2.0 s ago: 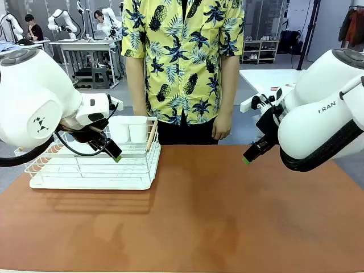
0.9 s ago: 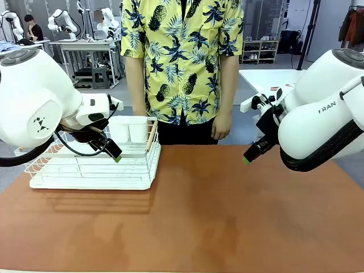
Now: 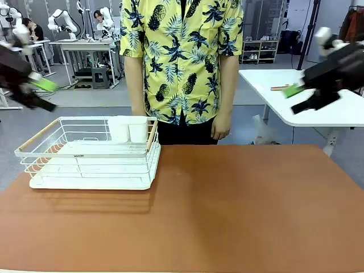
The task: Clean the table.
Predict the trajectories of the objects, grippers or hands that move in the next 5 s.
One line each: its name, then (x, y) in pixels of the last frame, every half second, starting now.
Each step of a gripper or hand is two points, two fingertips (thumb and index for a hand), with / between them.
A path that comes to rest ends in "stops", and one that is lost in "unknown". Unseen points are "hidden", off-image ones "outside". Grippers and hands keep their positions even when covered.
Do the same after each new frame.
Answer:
pink-handled lint roller: (287, 88) (287, 88) (287, 88) (287, 88) (287, 88) (287, 88) (287, 88) (277, 79) (266, 67) (230, 64) (211, 86)
hand on the left: (146, 131)/(141, 138) (146, 131)/(141, 138) (145, 131)/(141, 138) (144, 129)/(140, 137) (147, 131)/(143, 138) (178, 135)/(173, 140) (222, 121)/(217, 126) (247, 97)/(245, 101) (267, 70)/(268, 75) (219, 71)/(218, 78) (181, 104)/(180, 110)
hand on the right: (212, 136)/(216, 139) (212, 136)/(215, 140) (211, 136)/(215, 140) (210, 134)/(213, 137) (210, 120)/(213, 122) (240, 97)/(245, 98) (267, 87)/(274, 86) (269, 75)/(277, 77) (266, 62)/(273, 68) (241, 61)/(238, 66) (214, 81)/(211, 91)
robot's left gripper: (41, 87)/(47, 108) outside outside outside stops
robot's right gripper: (296, 111)/(291, 92) outside outside stops

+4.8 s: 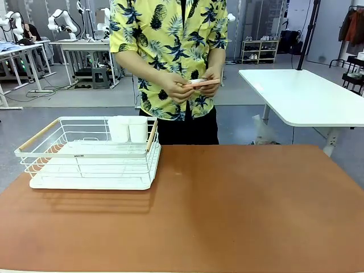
pink-handled lint roller: (200, 83) (227, 92) (256, 100) (263, 101) (270, 102) (267, 101) stops
hand on the left: (192, 84)/(193, 90) (164, 134)/(161, 140) (152, 128)/(147, 136) (155, 130)/(150, 137) (158, 132)/(152, 138) (154, 128)/(149, 135) (151, 126)/(147, 134) stops
hand on the right: (202, 78)/(201, 88) (231, 86)/(227, 96) (259, 94)/(254, 104) (266, 95)/(260, 105) (272, 95)/(266, 106) (269, 94)/(264, 105) (266, 93)/(261, 105) (267, 93)/(262, 105) (267, 93)/(262, 105) stops
robot's right gripper: outside outside outside outside outside outside outside (362, 81)/outside (338, 95)/(340, 70) (332, 98)/(331, 73) (333, 101)/(328, 76)

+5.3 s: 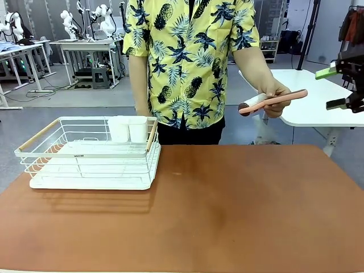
hand on the left: (151, 126)/(147, 134) (150, 126)/(146, 134) (150, 126)/(146, 134) (151, 126)/(147, 134) (151, 126)/(147, 134) (150, 126)/(146, 134) (150, 127)/(146, 134) (149, 128)/(144, 135) (146, 128)/(142, 136) (143, 130)/(139, 137) (140, 130)/(135, 137)
hand on the right: (269, 95)/(264, 106) (270, 94)/(265, 106) (270, 94)/(265, 105) (271, 94)/(266, 105) (271, 95)/(266, 106) (270, 98)/(265, 108) (269, 100)/(265, 110) (268, 100)/(264, 110) (262, 107)/(258, 116) (246, 124)/(245, 131) (224, 132)/(222, 136)
robot's right gripper: (326, 105)/(317, 78) (313, 105)/(305, 72) (303, 113)/(293, 82) (301, 112)/(291, 81) (291, 113)/(282, 83) (287, 113)/(278, 85) (280, 108)/(275, 94) (277, 103)/(277, 101) (277, 104)/(276, 101) stops

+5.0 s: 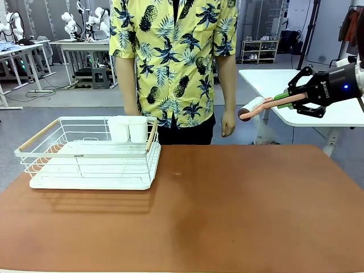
pink-handled lint roller: (266, 106) (266, 106) (266, 106) (266, 106) (266, 106) (266, 106) (265, 106) (262, 106) (255, 92) (243, 101) (239, 105)
white wire dish rack: (91, 154) (91, 154) (91, 153) (108, 141) (147, 111) (177, 98) (192, 96) (177, 93) (171, 89) (178, 89) (186, 89)
hand on the left: (140, 130)/(135, 137) (105, 131)/(99, 138) (72, 137)/(65, 144) (77, 130)/(70, 141) (108, 100)/(104, 112) (136, 89)/(130, 101) (154, 89)/(145, 100) (144, 89)/(137, 97) (136, 85)/(129, 96) (144, 85)/(137, 96) (152, 85)/(144, 96)
hand on the right: (224, 132)/(222, 136) (200, 135)/(200, 141) (166, 134)/(168, 147) (171, 129)/(173, 147) (208, 108)/(207, 123) (229, 98)/(228, 110) (234, 94)/(236, 105) (224, 93)/(224, 104) (216, 86)/(216, 97) (224, 87)/(223, 97) (231, 87)/(230, 98)
robot's right gripper: (278, 105)/(276, 99) (278, 105)/(276, 99) (278, 105)/(276, 99) (278, 105)/(276, 99) (278, 105)/(276, 99) (278, 105)/(276, 99) (278, 105)/(276, 99) (275, 101)/(271, 95) (261, 90)/(256, 86) (253, 95)/(249, 91) (253, 96)/(249, 92)

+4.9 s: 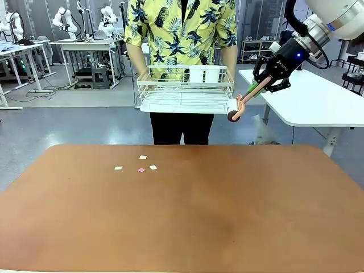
pink-handled lint roller: (243, 101) (221, 122) (209, 138) (206, 146) (203, 151) (197, 155) (184, 159) (141, 161) (116, 162) (114, 162) (141, 134)
pink paper scrap: (141, 170) (141, 170) (141, 170) (141, 170) (141, 170) (141, 170) (141, 170) hidden (108, 166) (106, 166) (131, 140)
white square paper scrap: (153, 167) (153, 167) (153, 167) (153, 167) (153, 167) (153, 167) (153, 167) hidden (110, 159) (107, 160) (129, 135)
robot's right gripper: (253, 95)/(249, 92) (232, 115)/(228, 112) (216, 133)/(212, 130) (215, 141)/(210, 138) (214, 148)/(210, 145) (210, 151)/(206, 148) (194, 154)/(190, 150) (149, 157)/(145, 154) (122, 160)/(118, 157) (118, 160)/(114, 157) (143, 132)/(139, 128)

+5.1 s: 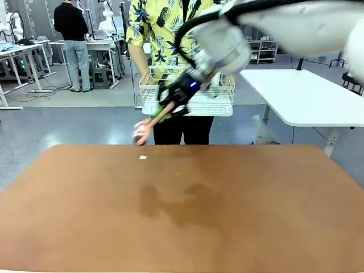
pink-handled lint roller: (150, 125) (225, 117) (246, 122) (249, 125) (240, 126) (224, 127) (211, 131) (188, 137) (176, 146) (170, 151) (156, 152)
pink paper scrap: (139, 131) (215, 125) (237, 130) (240, 133) (232, 134) (217, 136) (204, 139) (182, 145) (170, 153) (167, 159) hidden
white square paper scrap: (136, 127) (211, 120) (233, 124) (235, 127) (228, 129) (215, 131) (202, 134) (180, 140) (169, 149) (166, 154) hidden
robot's right gripper: (156, 123)/(152, 119) (237, 106)/(233, 103) (258, 119)/(254, 116) (259, 119)/(255, 116) (256, 120)/(251, 117) (233, 122)/(228, 119) (219, 124)/(215, 121) (193, 132)/(188, 130) (185, 140)/(180, 137) (178, 146)/(174, 144) (165, 147)/(161, 144)

